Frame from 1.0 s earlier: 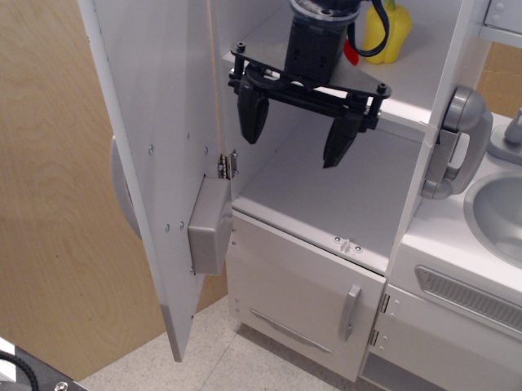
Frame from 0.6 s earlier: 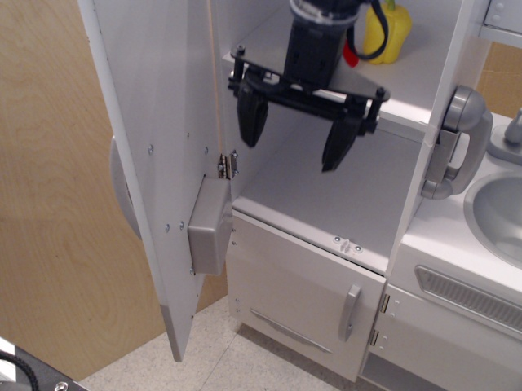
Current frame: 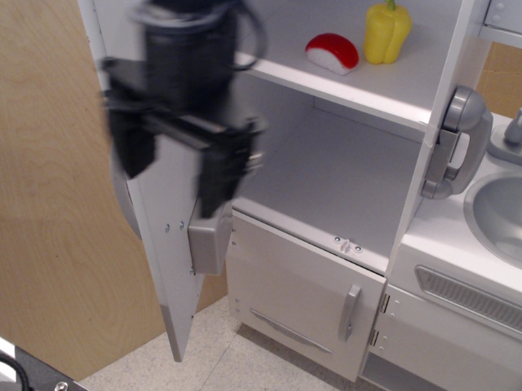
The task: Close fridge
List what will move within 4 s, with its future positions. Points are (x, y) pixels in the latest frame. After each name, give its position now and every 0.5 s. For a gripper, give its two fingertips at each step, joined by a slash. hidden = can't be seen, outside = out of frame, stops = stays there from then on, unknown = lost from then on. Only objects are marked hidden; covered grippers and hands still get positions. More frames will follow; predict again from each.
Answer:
white fridge door: (167, 143) (167, 143) (167, 143) (181, 148) (232, 167) (290, 143) (315, 130) (320, 125) (325, 121)
black robot gripper: (132, 178)/(206, 218) (10, 166)/(70, 205) (0, 82)/(51, 113) (31, 67)/(96, 87) (113, 77)/(182, 96) (194, 74)/(263, 90) (245, 71)/(310, 82) (252, 63)/(314, 74) (259, 55)/(318, 65)

